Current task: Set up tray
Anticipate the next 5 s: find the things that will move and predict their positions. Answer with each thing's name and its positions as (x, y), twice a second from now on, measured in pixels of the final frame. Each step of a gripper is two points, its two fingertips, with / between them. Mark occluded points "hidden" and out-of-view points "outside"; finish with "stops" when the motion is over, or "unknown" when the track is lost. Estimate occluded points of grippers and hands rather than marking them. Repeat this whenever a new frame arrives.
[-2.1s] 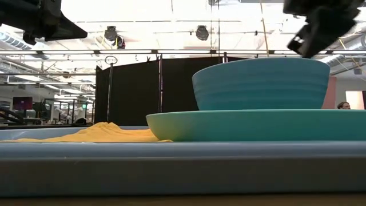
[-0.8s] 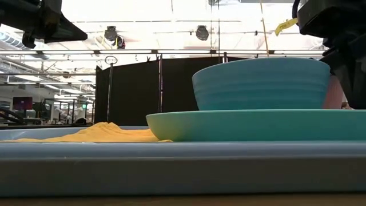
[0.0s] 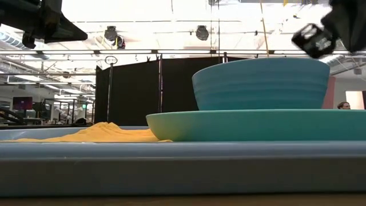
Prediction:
blue bowl: (261, 89) (261, 89) (261, 89) (261, 89) (264, 89) (284, 87) (289, 86) stops
teal plate: (261, 125) (261, 125) (261, 125) (261, 125) (263, 125) (273, 125) (277, 125) (280, 124) stops
robot's left gripper: (87, 36)/(88, 36) (86, 41)/(87, 40) (86, 43)/(87, 42) (86, 43)/(87, 42) (86, 42)/(87, 42) (87, 42)/(88, 41) (87, 42)/(88, 41) (87, 42)/(88, 42) (87, 43)/(88, 42) (86, 44)/(88, 43) (86, 47)/(87, 46)
robot's right gripper: (343, 52)/(343, 52) (338, 54)/(338, 54) (361, 88)/(361, 88) (350, 107)/(350, 107) outside outside outside outside outside/(352, 42) outside (232, 50)/(233, 55)

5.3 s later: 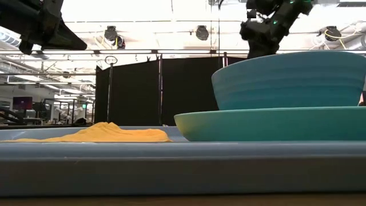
robot's right gripper: (244, 73)/(246, 76) (252, 97)/(254, 98) (263, 109)/(264, 110) (266, 121)/(267, 121) (266, 125)/(268, 126) (267, 129)/(269, 130) (266, 134)/(268, 134) (267, 134)/(267, 134) (266, 132)/(266, 132) (250, 114)/(251, 114) (226, 90)/(226, 90)

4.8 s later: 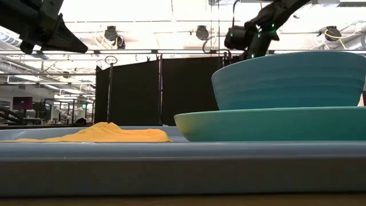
robot's left gripper: (87, 50)/(88, 49) (91, 46)/(92, 45) (93, 41)/(94, 40) (100, 19)/(101, 19) (121, 23)/(122, 24) (127, 10)/(132, 10) (135, 12)/(143, 15) (140, 4)/(147, 5) (140, 4)/(147, 5) (141, 7)/(143, 7) (139, 6)/(139, 6)
robot's right gripper: (235, 99)/(235, 99) (211, 80)/(211, 80) (178, 37)/(178, 37) outside outside outside outside outside outside outside outside

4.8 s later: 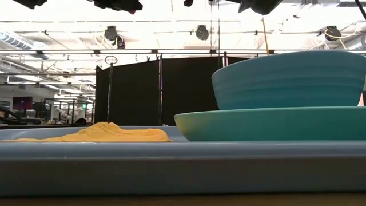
fork with orange handle: (133, 5) (125, 2) (117, 3) (109, 5) (119, 12) (129, 20) (134, 24) (132, 24) (129, 23) (128, 24) (127, 26)
robot's left gripper: (140, 7)/(141, 7) (134, 1)/(134, 1) (126, 4)/(126, 4) (117, 11)/(117, 10) (124, 31)/(124, 31) (130, 35)/(130, 34) (138, 38)/(138, 37) (132, 33)/(132, 32) (134, 33)/(134, 32) (134, 36)/(134, 35) (133, 37)/(133, 36)
robot's right gripper: outside outside outside outside outside outside/(178, 10) outside/(168, 17) outside/(145, 8) outside/(140, 5) outside/(133, 7) (134, 3)/(134, 4)

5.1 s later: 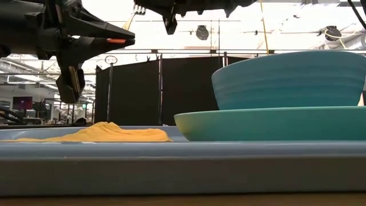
fork with orange handle: (127, 26) (128, 23) (129, 19) hidden (77, 28) (82, 63) (74, 105) (73, 114) (74, 118) (78, 121) (84, 124)
yellow cloth napkin: (101, 135) (101, 135) (101, 135) (101, 135) (101, 135) (101, 135) (101, 135) (101, 135) (105, 135) (107, 135) (108, 135)
robot's left gripper: (133, 37)/(133, 35) (131, 35)/(131, 30) (119, 36)/(115, 6) outside outside outside outside stops
robot's right gripper: (134, 5)/(134, 5) (136, 9)/(136, 9) (137, 11)/(137, 11) outside (110, 35)/(110, 35) (109, 50)/(109, 50) (105, 84)/(105, 84) (105, 85)/(105, 85) (105, 87)/(105, 87) (105, 101)/(105, 101) (106, 102)/(106, 102)

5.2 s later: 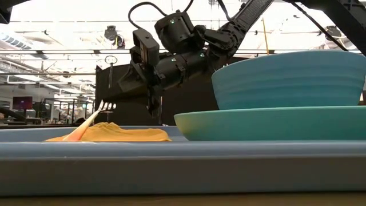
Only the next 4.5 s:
fork with orange handle: (86, 125) (88, 126) (91, 128) (95, 134) stops
robot's right gripper: (106, 102)/(106, 102) (105, 101)/(106, 102) (104, 100)/(107, 106) (101, 97)/(105, 104) (91, 74)/(94, 82) (89, 34)/(91, 45) (125, 21)/(128, 28) (158, 55)/(161, 59) (183, 72)/(185, 76) (199, 83)/(201, 85)

